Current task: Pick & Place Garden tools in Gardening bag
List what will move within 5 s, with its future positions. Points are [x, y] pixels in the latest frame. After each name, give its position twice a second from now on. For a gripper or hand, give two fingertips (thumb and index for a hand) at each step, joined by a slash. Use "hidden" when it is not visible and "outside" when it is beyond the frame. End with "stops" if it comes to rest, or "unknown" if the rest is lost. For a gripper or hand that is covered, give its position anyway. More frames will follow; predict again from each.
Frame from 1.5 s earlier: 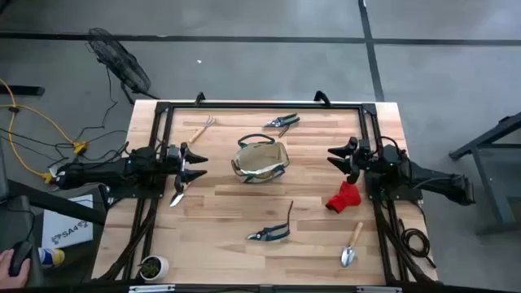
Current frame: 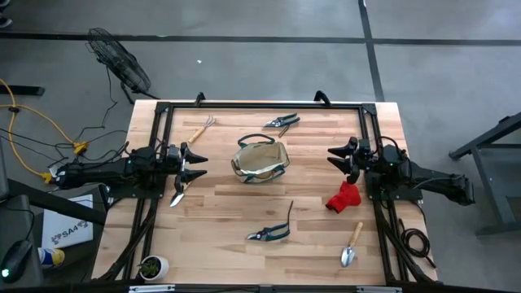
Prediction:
robot's right gripper: [327, 158]/[328, 151] [327, 158]/[328, 151] [327, 158]/[328, 151] [327, 158]/[327, 153] [321, 171]/[321, 164] [315, 193]/[312, 183] [304, 208]/[299, 197] [298, 214]/[292, 205] [297, 209]/[290, 201] [296, 206]/[289, 199] [295, 204]/[288, 197]

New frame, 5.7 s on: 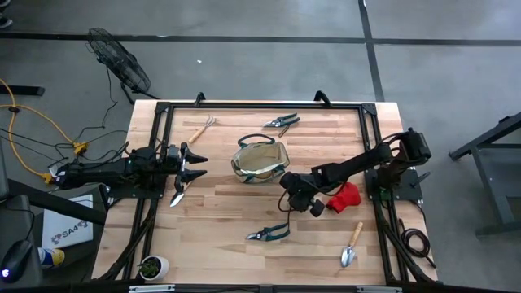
green curved-blade pruning shears: [269, 234] [269, 234] [270, 234] [269, 232] [271, 219] [276, 203] [286, 188] [295, 173] [304, 157] [310, 141] [309, 132]
robot's right gripper: [292, 206]/[288, 202] [295, 204]/[293, 203] [295, 205]/[294, 205] [291, 200]/[291, 200] [287, 190]/[287, 190] [287, 181]/[287, 181] [288, 176]/[288, 175] [300, 161]/[300, 161] [309, 137]/[309, 137] [318, 118]/[318, 117] [321, 106]/[321, 106]

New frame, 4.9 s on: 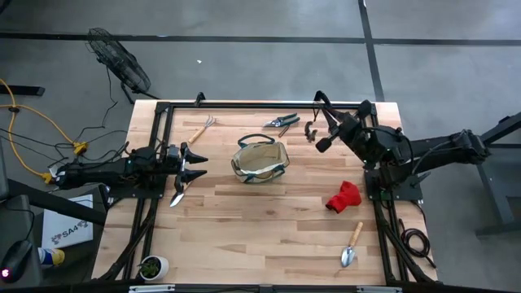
green curved-blade pruning shears: [310, 132] [306, 133] [287, 137] [287, 140] [285, 147] [284, 149] [285, 148] [287, 147] [289, 146] [291, 145] [293, 144]
robot's right gripper: [321, 107]/[322, 107] [312, 110]/[312, 110] [297, 114]/[298, 114] [294, 116]/[295, 116] [291, 125]/[292, 124] [288, 128]/[289, 128] [292, 124]/[292, 124] [295, 121]/[295, 121] [301, 117]/[301, 117] [307, 117]/[307, 117] [311, 116]/[311, 116]

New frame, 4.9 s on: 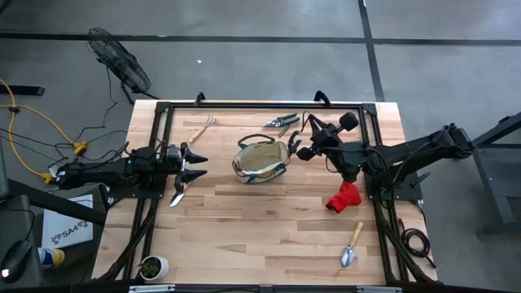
robot's right gripper: [310, 116]/[311, 116] [311, 118]/[311, 118] [303, 122]/[303, 122] [293, 129]/[293, 129] [296, 127]/[296, 127] [290, 134]/[290, 133] [288, 136]/[289, 135] [288, 137]/[291, 133] [294, 130]/[300, 121] [302, 110]/[309, 103] [303, 100]/[307, 93]

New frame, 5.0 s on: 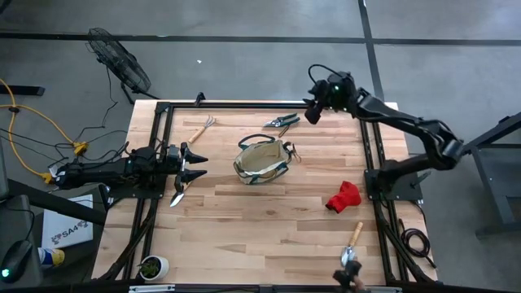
green straight-blade pruning shears: [282, 121] [282, 121] [282, 121] [282, 121] [282, 122] [282, 123] [283, 120] [292, 113] [295, 96] [287, 98] [280, 102]
hand on the right: [352, 286]/[356, 278] outside [340, 274]/[344, 263] [334, 270]/[337, 259] [330, 271]/[331, 259] [328, 273]/[329, 261] [331, 276]/[335, 265] outside outside outside outside
robot's right gripper: [303, 100]/[307, 93] [299, 111]/[301, 103] [298, 118]/[298, 110] [297, 121]/[296, 114] [295, 124]/[295, 117] [293, 126]/[292, 120] [297, 129]/[297, 126] [303, 122]/[304, 120] [305, 108]/[306, 106] [303, 106]/[304, 104] [286, 121]/[287, 119]

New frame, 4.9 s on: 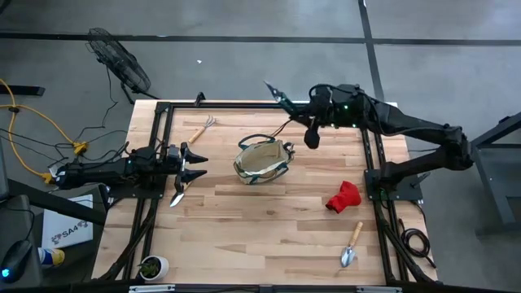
green straight-blade pruning shears: [282, 100] [274, 108] [266, 113] [250, 114] [245, 112] [245, 111] [245, 110] [246, 109] [246, 110] [244, 112] [241, 114]
robot's left gripper: [208, 161]/[207, 172] [208, 160]/[207, 172] [206, 153]/[206, 163] [205, 150]/[205, 164] [219, 142]/[222, 158] [234, 140]/[236, 156] [235, 141]/[237, 158] [241, 142]/[242, 154] [241, 145]/[242, 148] [242, 142]/[242, 142] [234, 136]/[234, 136]
robot's right gripper: [290, 117]/[290, 114] [279, 127]/[279, 125] [275, 128]/[276, 125] [257, 131]/[257, 129] [252, 129]/[252, 127] stops

